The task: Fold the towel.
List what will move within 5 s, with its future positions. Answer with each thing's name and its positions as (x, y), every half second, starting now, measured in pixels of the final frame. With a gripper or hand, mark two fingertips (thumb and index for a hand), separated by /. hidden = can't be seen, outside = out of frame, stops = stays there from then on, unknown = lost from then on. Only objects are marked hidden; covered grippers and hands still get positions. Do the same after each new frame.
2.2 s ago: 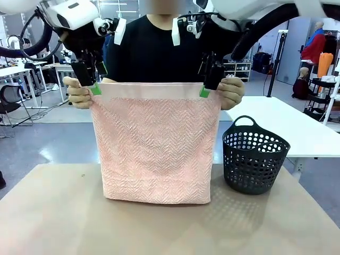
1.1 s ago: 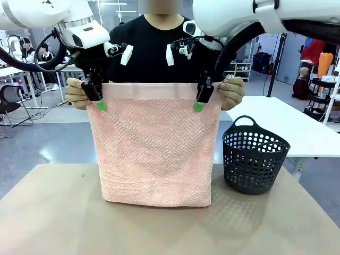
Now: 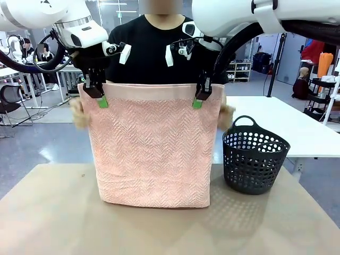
pink towel: (152, 143) (152, 143) (152, 137) (153, 125) (152, 119) (152, 112) (152, 114) (151, 118) (152, 118) (153, 116) (154, 115)
hand on the left: (80, 101)/(85, 114) (98, 183)/(94, 197) (109, 175)/(111, 184) (112, 146)/(115, 156) (104, 103)/(108, 112) (94, 79)/(98, 88) (87, 82)/(91, 90) (82, 87)/(80, 95) (83, 87)/(82, 94) (84, 85)/(88, 93) (86, 85)/(92, 93)
hand on the right: (224, 106)/(219, 114) (211, 184)/(211, 194) (207, 171)/(204, 181) (206, 143)/(202, 152) (212, 99)/(208, 108) (217, 78)/(213, 84) (217, 82)/(214, 88) (219, 87)/(215, 93) (218, 86)/(214, 92) (215, 83)/(212, 89) (217, 83)/(211, 88)
robot's left gripper: (105, 106)/(106, 106) (105, 106)/(106, 106) (105, 107)/(106, 106) (105, 107)/(106, 106) (105, 107)/(106, 106) (105, 107)/(106, 106) (105, 107)/(106, 106) (106, 107)/(106, 106) (106, 106)/(106, 106) (105, 107)/(107, 105) (104, 107)/(108, 97)
robot's right gripper: (196, 107)/(196, 108) (196, 107)/(196, 108) (196, 107)/(196, 108) (196, 107)/(196, 108) (196, 107)/(196, 107) (196, 107)/(196, 107) (196, 107)/(196, 107) (196, 107)/(196, 107) (196, 107)/(196, 108) (196, 103)/(196, 106) (197, 93)/(197, 107)

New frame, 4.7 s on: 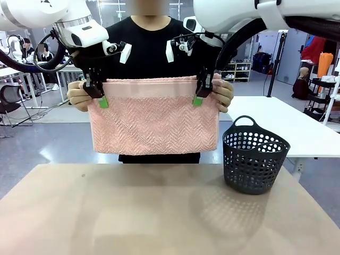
pink towel: (154, 115) (155, 115) (156, 114) (155, 135) (154, 169) (150, 184) (145, 186) (155, 186) (167, 185) (171, 184) (167, 197)
hand on the left: (85, 84)/(90, 92) (86, 86)/(93, 93) (87, 87)/(95, 93) (97, 115)/(98, 121) (112, 160)/(100, 167) (115, 176)/(100, 183) (111, 175)/(99, 178) (147, 166)/(137, 174) (181, 164)/(176, 177) (179, 158)/(178, 169) (146, 151)/(145, 157)
hand on the right: (215, 82)/(211, 88) (218, 83)/(211, 89) (221, 85)/(211, 89) (212, 112)/(209, 116) (195, 155)/(204, 161) (187, 175)/(199, 180) (184, 180)/(193, 183) (183, 179)/(191, 184) (186, 175)/(192, 182) (184, 174)/(193, 180) (180, 188)/(191, 193)
robot's left gripper: (105, 108)/(107, 102) (103, 100)/(107, 86) (93, 70)/(85, 60) (34, 38)/(33, 39) (1, 53)/outside stops
robot's right gripper: (196, 99)/(197, 107) (198, 88)/(197, 101) (223, 58)/(214, 64) (274, 45)/(266, 40) (306, 52)/(293, 48) stops

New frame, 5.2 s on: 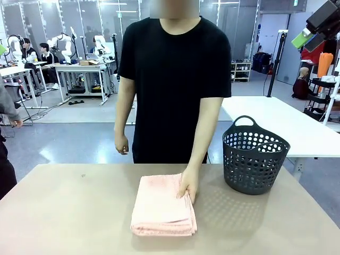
pink towel: (164, 206) (164, 212) stops
black perforated basket: (254, 158) (254, 158) (254, 158) (255, 158) (244, 151) (263, 113) (260, 102) (263, 102) (266, 102) stops
hand on the left: (127, 150)/(125, 154) (121, 163)/(116, 167) (109, 164)/(105, 171) (115, 165)/(110, 172) (130, 164)/(125, 172) (166, 162)/(160, 168) (206, 141)/(201, 146) (213, 140)/(208, 145) (220, 139)/(214, 143) (225, 145)/(218, 150) (229, 150)/(222, 155)
hand on the right: (178, 197)/(190, 202) (193, 184)/(199, 194) (210, 154)/(217, 155) (234, 123)/(224, 137) (231, 122)/(226, 129) (245, 96)/(241, 103) (245, 89)/(243, 97) (244, 92)/(244, 99) (244, 95)/(244, 102) (227, 100)/(227, 107) outside
robot's left gripper: (1, 54)/outside (1, 54)/outside (1, 54)/outside (1, 54)/outside (17, 75)/(12, 76) (51, 134)/(41, 137) (86, 169)/(74, 175) (90, 174)/(79, 179) (90, 177)/(79, 182) (109, 189)/(99, 197) (127, 191)/(118, 202)

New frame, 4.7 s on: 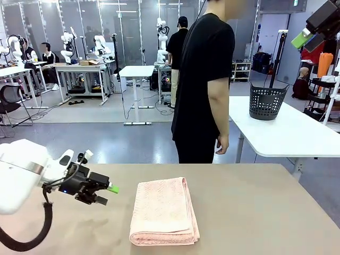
pink towel: (164, 212) (164, 212) (164, 212) (165, 212) (167, 212) (166, 212) (166, 212) (162, 209) (109, 205) (63, 209) (52, 212)
hand on the left: (226, 148)/(219, 154) (230, 152)/(224, 157) (220, 139)/(215, 144) (220, 136)/(214, 141) (223, 138)/(217, 143) stops
robot's left gripper: (117, 192)/(107, 201) (132, 192)/(122, 203) (139, 196)/(129, 208) (149, 198)/(142, 208) (151, 198)/(145, 206) (149, 200)/(148, 202) (149, 199)/(148, 201) (146, 195)/(145, 197) (99, 186)/(97, 188) (49, 193)/(47, 194) (41, 192)/(32, 199)

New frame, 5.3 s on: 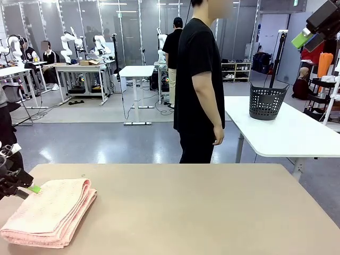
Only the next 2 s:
robot's left gripper: (38, 191)/(25, 197) (37, 193)/(19, 199) stops

